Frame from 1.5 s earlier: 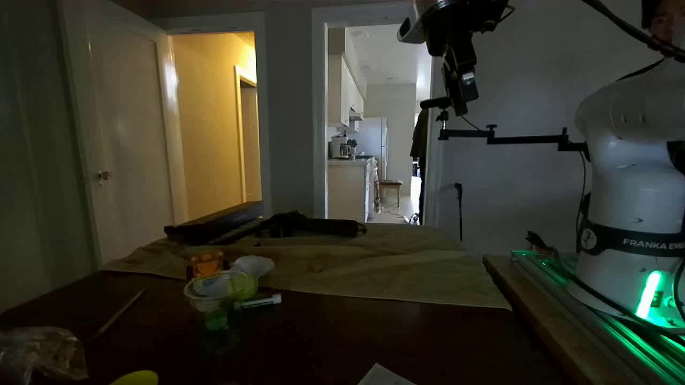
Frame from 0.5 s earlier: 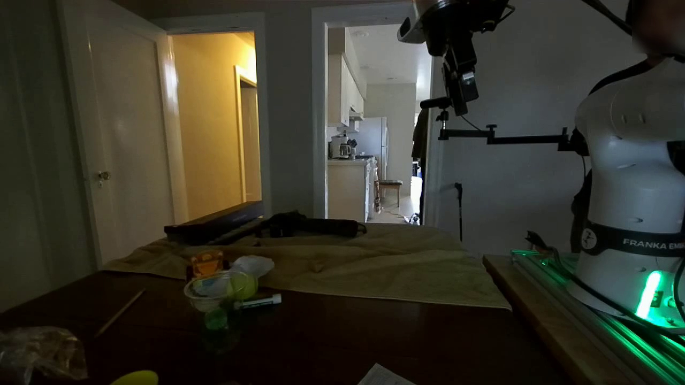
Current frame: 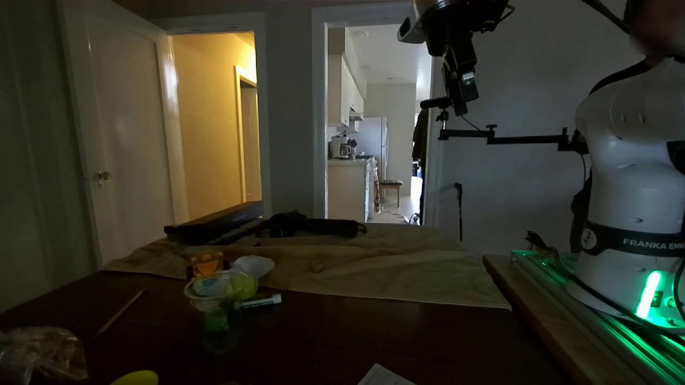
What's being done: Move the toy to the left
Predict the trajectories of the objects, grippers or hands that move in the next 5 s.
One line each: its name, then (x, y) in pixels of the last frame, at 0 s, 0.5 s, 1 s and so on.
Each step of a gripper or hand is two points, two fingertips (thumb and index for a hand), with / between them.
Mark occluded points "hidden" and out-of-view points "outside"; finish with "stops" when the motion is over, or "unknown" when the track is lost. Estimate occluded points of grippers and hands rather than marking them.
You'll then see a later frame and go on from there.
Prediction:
human hand holding a controller: outside outside outside (570, 130)/(564, 136) outside (542, 152)/(533, 157) (537, 155)/(529, 160) (546, 153)/(537, 158) (567, 138)/(559, 144) (578, 138)/(570, 144) (564, 154)/(555, 161)
gripper: (461, 115)/(468, 102) (434, 116)/(438, 105) (396, 128)/(404, 120) (394, 132)/(403, 124) (383, 133)/(386, 126) (345, 147)/(337, 146) (301, 152)/(292, 153) (260, 156)/(246, 155) (236, 153)/(218, 148) (246, 172)/(219, 164) (258, 196)/(223, 188)

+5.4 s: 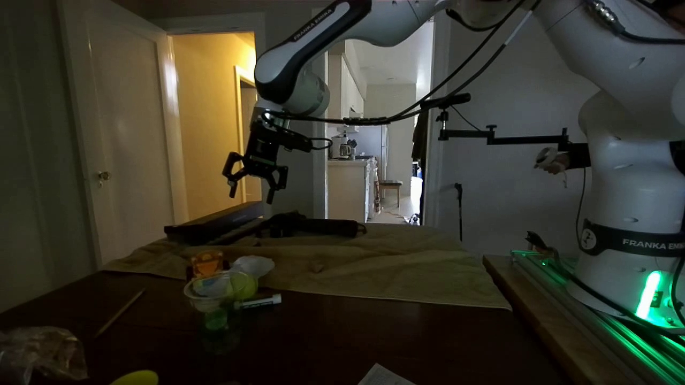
human hand holding a controller: (550, 155)/(541, 165) (549, 171)/(538, 181) (561, 178)/(550, 187) outside outside outside outside (584, 159)/(578, 167) (579, 162)/(570, 168) (575, 173)/(565, 179) (573, 178)/(562, 184)
gripper: (268, 204)/(233, 198) (255, 204)/(220, 199) (239, 221)/(203, 221) (224, 223)/(186, 222) (238, 232)/(199, 232) (241, 245)/(202, 248) (239, 253)/(202, 259) (217, 246)/(176, 251) (228, 244)/(189, 249) (239, 253)/(201, 259) (240, 257)/(202, 263)

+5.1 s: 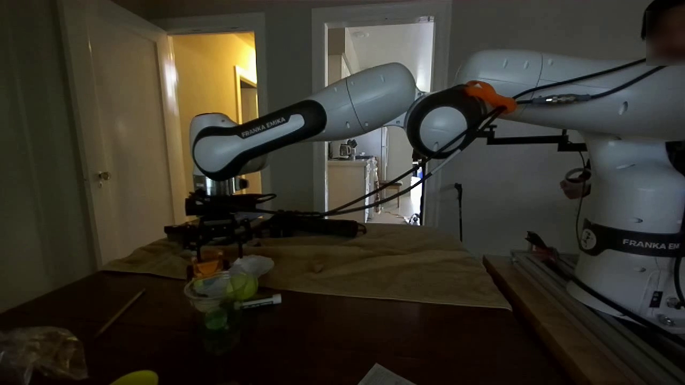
orange toy car: (208, 267) (208, 267) (208, 267) (208, 267) (208, 267) (209, 266) (211, 264) (212, 263) (211, 262) (214, 275) (218, 279)
yellow-green tennis ball: (242, 286) (242, 286) (242, 286) (242, 286) (242, 286) (242, 286) (242, 286) (242, 286) (242, 286) (242, 286) (264, 293)
human hand holding a controller: (573, 179)/(562, 185) (571, 165)/(561, 170) (574, 174)/(563, 181) (576, 160)/(566, 165) (579, 154)/(570, 158) (578, 161)/(568, 166) (576, 167)/(566, 174) (574, 171)/(564, 178) (568, 139)/(560, 144) (568, 125)/(560, 129) (577, 124)/(571, 128)
gripper: (240, 257)/(202, 263) (232, 249)/(194, 253) (227, 245)/(188, 247) (224, 249)/(184, 252) (226, 251)/(187, 254) (232, 258)/(193, 262) (233, 264)/(195, 270) (227, 268)/(199, 273) (225, 262)/(198, 266) (215, 211)/(188, 211) (213, 199)/(188, 199)

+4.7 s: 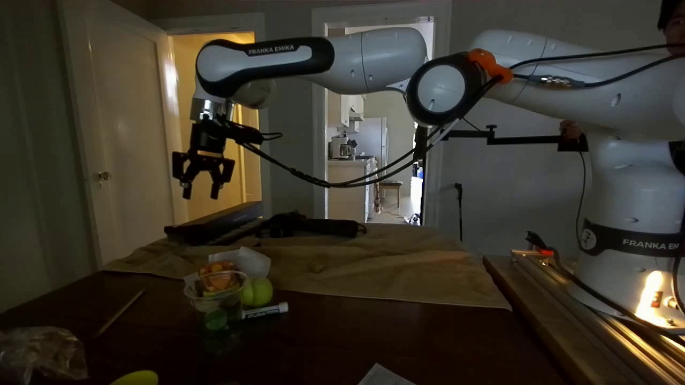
yellow-green tennis ball: (256, 292) (271, 293) stops
human hand holding a controller: (569, 123)/(561, 127) (583, 125)/(578, 128) outside outside (566, 128)/(558, 133) (563, 127)/(554, 132) (570, 137)/(561, 143) (570, 141)/(562, 147) stops
gripper: (214, 199)/(188, 199) (218, 199)/(184, 199) (206, 212)/(161, 210) (215, 231)/(169, 233) (222, 230)/(177, 234) (242, 231)/(201, 241) (242, 254)/(202, 267) (236, 272)/(195, 286) (239, 268)/(200, 282) (242, 273)/(203, 286) (235, 276)/(203, 285)

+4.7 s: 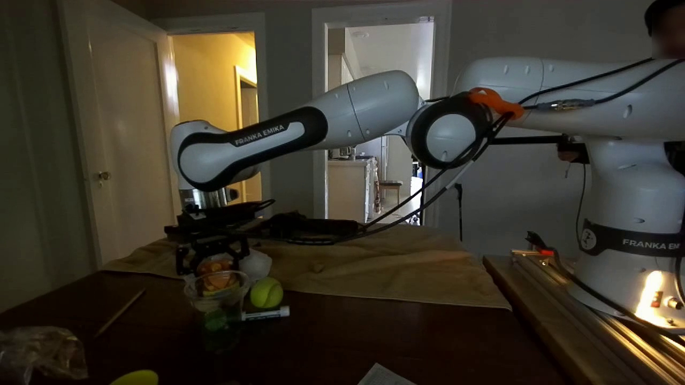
orange toy car: (217, 278) (216, 268) (215, 258) (207, 244) (195, 228) (184, 213) (183, 207) (178, 194) (152, 190) (133, 193) (122, 197)
human hand holding a controller: (568, 148)/(559, 154) (568, 143)/(559, 149) (568, 138)/(560, 143) (570, 134)/(562, 139) (572, 131)/(564, 135) (575, 127)/(567, 132) (570, 124)/(561, 129) (569, 129)/(560, 137) outside outside (562, 121)/(553, 127)
gripper: (237, 276)/(204, 287) (234, 275)/(203, 285) (231, 262)/(201, 271) (220, 232)/(190, 237) (203, 207)/(175, 211) (198, 205)/(173, 209) (197, 206)/(180, 212) (192, 192)/(187, 198) (159, 187)/(165, 194) (128, 194)/(151, 201) (121, 195)/(150, 202)

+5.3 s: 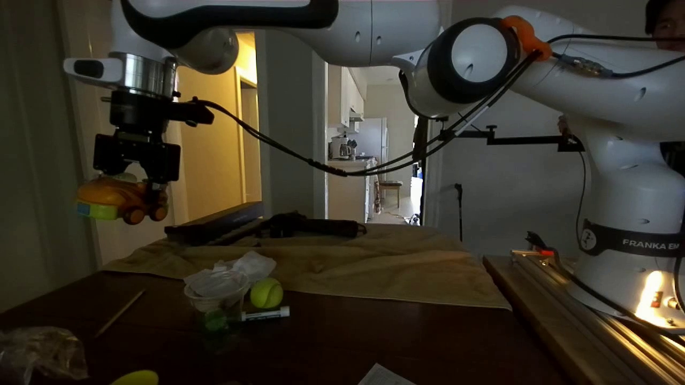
orange toy car: (122, 199) (90, 208) (57, 212) (45, 227) (48, 277) (66, 307) (91, 329) (123, 303) (141, 296) (141, 304) (154, 308)
human hand holding a controller: (566, 120)/(559, 125) outside outside outside outside outside (576, 161)/(565, 169) (568, 161)/(556, 169) (568, 170)/(556, 178) outside (578, 153)/(569, 158)
gripper: (119, 198)/(150, 204) (78, 204)/(129, 210) (35, 204)/(101, 210) (24, 219)/(88, 228) (25, 268)/(92, 272) (51, 308)/(117, 303) (75, 325)/(137, 316) (114, 296)/(161, 292) (134, 289)/(177, 286) (135, 301)/(179, 296) (142, 302)/(184, 297)

